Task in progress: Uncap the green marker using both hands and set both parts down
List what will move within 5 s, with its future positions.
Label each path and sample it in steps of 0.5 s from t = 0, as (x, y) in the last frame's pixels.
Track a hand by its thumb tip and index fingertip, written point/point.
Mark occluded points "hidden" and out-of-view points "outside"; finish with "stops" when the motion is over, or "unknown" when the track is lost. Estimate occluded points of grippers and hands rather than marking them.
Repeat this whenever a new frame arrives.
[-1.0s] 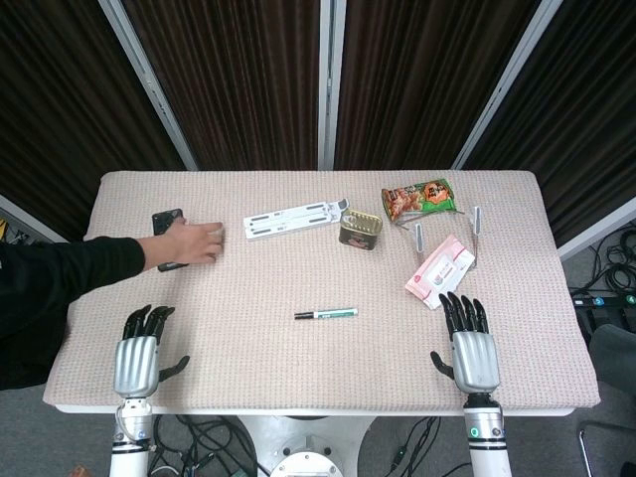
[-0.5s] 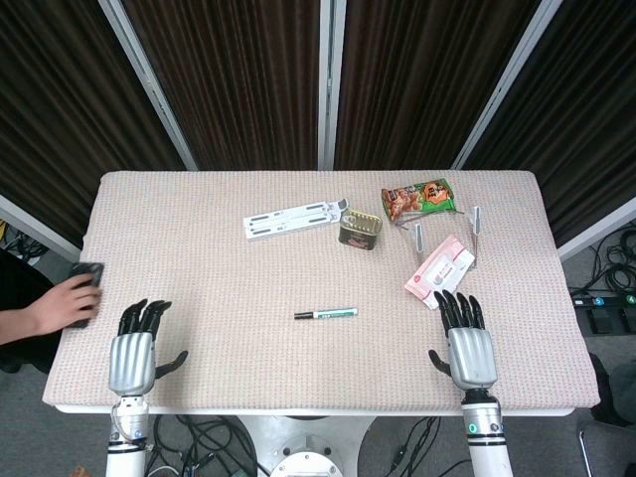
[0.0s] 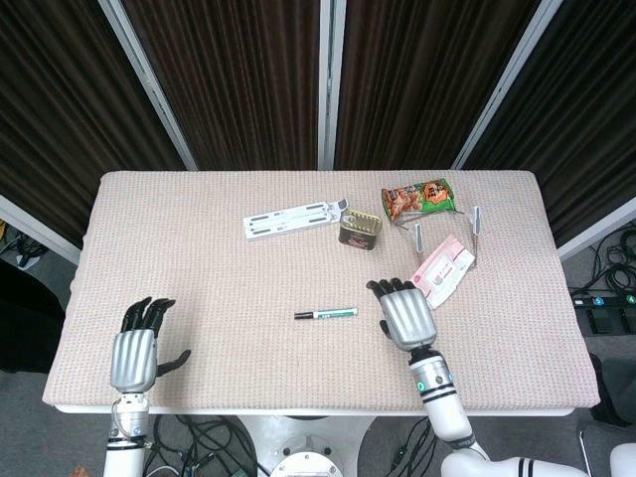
green and white marker: (331, 313) (331, 313) (331, 313) (331, 313) (331, 313) (332, 315) (334, 310) (335, 284) (323, 263) (307, 263) (304, 265)
black marker cap: (304, 316) (304, 316) (304, 316) (304, 316) (304, 316) (305, 318) (307, 314) (306, 288) (293, 264) (276, 264) (273, 266)
left robot hand: (189, 352)/(174, 301) (191, 352)/(176, 301) (192, 352)/(178, 301) (193, 354)/(179, 303) (193, 355)/(180, 305) (194, 356)/(181, 306) (194, 351)/(181, 302) (199, 322)/(186, 275) (234, 274)/(231, 236) (256, 274)/(252, 237) (254, 278)/(250, 245)
right robot hand: (383, 323)/(369, 285) (338, 316)/(328, 288) (340, 317)/(333, 292) (340, 319)/(333, 297) (340, 319)/(334, 300) (340, 319)/(335, 302) (342, 313)/(337, 295) (346, 287)/(340, 265) (336, 267)/(331, 244) (317, 266)/(313, 243) (313, 268)/(309, 245)
human hand: outside outside outside outside outside (2, 329)/(14, 315) (19, 321)/(24, 331) outside outside outside outside

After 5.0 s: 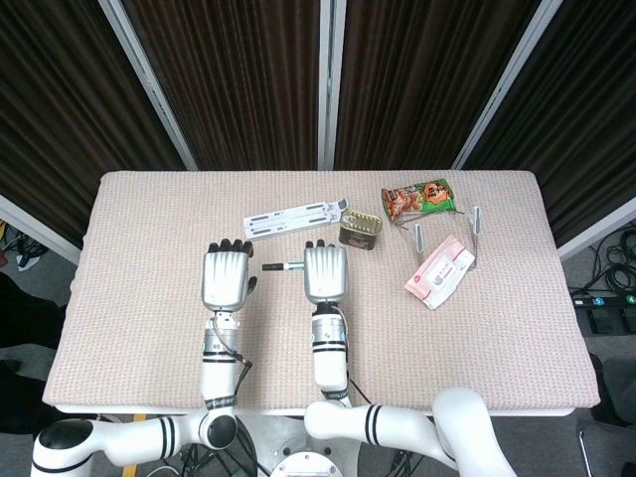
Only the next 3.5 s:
green and white marker: (304, 265) (304, 265) (304, 265) (305, 265) (316, 268) (359, 282) (373, 305) (372, 310)
black marker cap: (273, 266) (273, 266) (273, 266) (271, 266) (258, 268) (227, 282) (226, 303) (228, 297)
left robot hand: (254, 278)/(250, 245) (260, 275)/(257, 248) (265, 272)/(263, 251) (268, 268)/(267, 254) (253, 270)/(250, 256) (223, 285)/(218, 271) (222, 315)/(216, 288) (213, 312)/(206, 277)
right robot hand: (313, 268)/(309, 245) (313, 268)/(309, 245) (313, 268)/(309, 245) (314, 269)/(310, 246) (326, 272)/(321, 250) (373, 286)/(369, 263) (386, 308)/(382, 284) (390, 310)/(385, 277)

